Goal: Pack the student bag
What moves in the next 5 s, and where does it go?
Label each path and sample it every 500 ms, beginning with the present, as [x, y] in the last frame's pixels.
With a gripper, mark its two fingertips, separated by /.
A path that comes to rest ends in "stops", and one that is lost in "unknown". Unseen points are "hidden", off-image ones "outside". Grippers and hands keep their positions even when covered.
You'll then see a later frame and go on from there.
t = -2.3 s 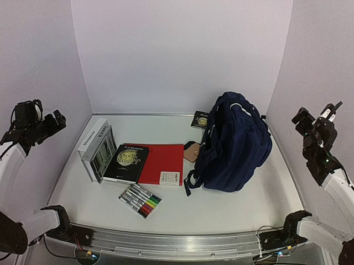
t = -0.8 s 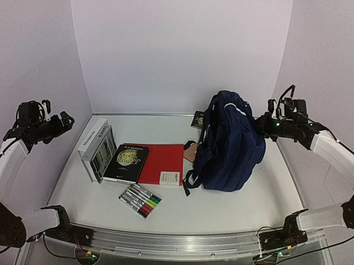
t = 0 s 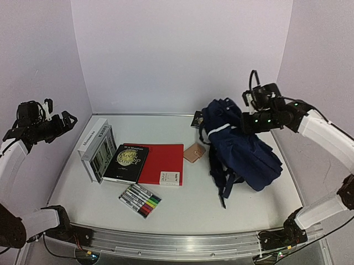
navy blue backpack: [240, 146] [226, 158] [225, 160] [225, 162] [230, 160] [225, 160] [219, 165] [218, 170] [217, 172] [216, 175] [213, 178]
left gripper: [76, 118]/[76, 121] [79, 119]/[80, 121] [81, 120]/[81, 123] [82, 121]/[82, 124] [91, 121]/[91, 124] [135, 127]/[135, 130] [167, 130]/[167, 132] [170, 132]/[170, 134] [170, 136]/[170, 139] [170, 141]/[170, 144] [168, 143]/[168, 146]
right gripper: [237, 120]/[238, 129] [208, 138]/[210, 145] [197, 140]/[200, 146] [187, 142]/[189, 147] [198, 133]/[200, 137] [200, 125]/[201, 130] [195, 130]/[196, 134] [192, 138]/[194, 142] [190, 141]/[191, 145] [207, 133]/[209, 140] [234, 131]/[236, 140]

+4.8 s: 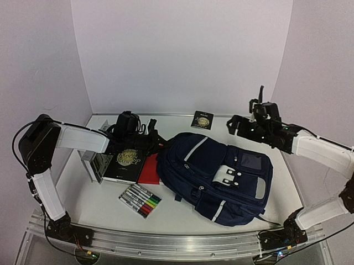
navy blue backpack: [216, 178] [211, 178] [206, 178] [210, 165] [209, 163] [208, 163] [207, 163] [208, 159] [211, 146] [206, 155] [206, 155]
left gripper: [170, 144]/[170, 146] [166, 143]/[166, 146] [163, 143]/[163, 146] [170, 161]/[168, 165] [187, 184]/[184, 187] [177, 169]/[176, 172] [166, 152]/[165, 154] [171, 162]/[169, 165] [184, 170]/[182, 173] [177, 162]/[176, 166] [171, 159]/[170, 161]
right gripper: [227, 123]/[230, 133] [242, 141]/[244, 148] [255, 155]/[256, 158] [242, 120]/[244, 125] [217, 102]/[220, 108] [238, 108]/[240, 117] [247, 147]/[247, 155] [247, 146]/[248, 150] [240, 113]/[241, 118] [226, 104]/[230, 112] [195, 143]/[199, 152]

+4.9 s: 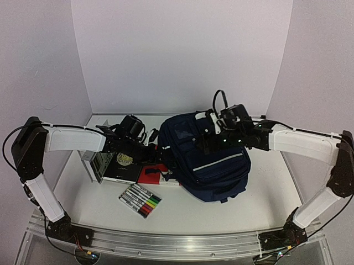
left gripper: [171, 158]/[170, 161] [172, 164]/[171, 167] [173, 169]/[171, 172] [177, 168]/[176, 172] [177, 169]/[176, 172] [178, 169]/[176, 172] [178, 169]/[177, 172] [179, 170]/[178, 174] [177, 170]/[176, 173] [174, 168]/[173, 171] [172, 167]/[171, 170]
right gripper: [195, 141]/[199, 150] [194, 154]/[197, 160] [192, 165]/[195, 170] [192, 162]/[195, 167] [193, 161]/[195, 165] [193, 160]/[195, 164] stops

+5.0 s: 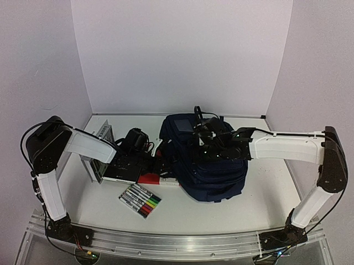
left gripper: [172, 167]/[171, 170] [173, 168]/[172, 171] [175, 169]/[174, 172] [174, 169]/[173, 172] [171, 168]/[170, 171] [171, 169]/[170, 171] [172, 170]/[171, 173] [173, 171]/[172, 173] [175, 173]/[174, 176] [183, 180]/[180, 184] [176, 169]/[174, 175]
right gripper: [193, 158]/[195, 162] [193, 158]/[195, 162] [193, 158]/[195, 162] [194, 159]/[196, 163] [193, 158]/[195, 162] [193, 158]/[195, 162] [193, 158]/[195, 162] [193, 158]/[195, 162] [191, 158]/[193, 162] [187, 157]/[190, 161] [190, 152]/[193, 158]

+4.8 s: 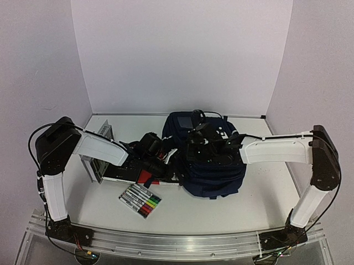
navy blue backpack: [205, 154] [205, 154] [205, 154] [205, 154] [205, 154] [206, 151] [206, 150] [206, 148] [205, 147] [202, 146] [201, 146]
left gripper: [184, 177]/[181, 182] [168, 159]/[165, 167] [171, 157]/[168, 167] [175, 157]/[171, 168] [176, 155]/[174, 163] [177, 151]/[175, 156] [177, 149]/[176, 153] [177, 149]/[176, 153] [176, 149]/[175, 153] stops
right gripper: [186, 157]/[189, 161] [194, 146]/[197, 154] [180, 166]/[184, 173] [174, 177]/[178, 184] [177, 178]/[180, 185] [177, 175]/[180, 181] [178, 175]/[180, 180] [180, 178]/[183, 185] [178, 181]/[182, 190] [178, 179]/[178, 188] [185, 178]/[186, 183]

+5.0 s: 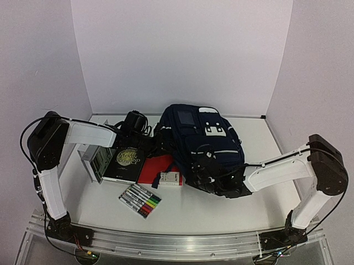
navy blue backpack: [201, 146] [201, 146] [200, 147] [200, 147] [200, 147] [201, 145] [201, 143] [200, 144] [201, 145] [201, 144] [197, 139]
red notebook with white label: [152, 164] [151, 164] [149, 164] [148, 164] [148, 164] [148, 164] [147, 163] [146, 163] stops
left gripper: [174, 147]/[173, 151] [173, 152]/[172, 157] [173, 156]/[170, 162] [172, 160]/[169, 167] [173, 159]/[169, 167] [167, 151]/[165, 157] [162, 145]/[160, 148] [161, 145]/[160, 149] [169, 154]/[165, 161] [169, 153]/[166, 159] [164, 144]/[162, 148]
right gripper: [185, 178]/[186, 183] [183, 178]/[185, 183] [182, 179]/[183, 184] [180, 179]/[182, 184] [183, 179]/[184, 184] [197, 175]/[198, 180] [199, 170]/[201, 175] [192, 172]/[194, 176] [183, 175]/[185, 179] [192, 173]/[193, 178] [207, 164]/[209, 169]

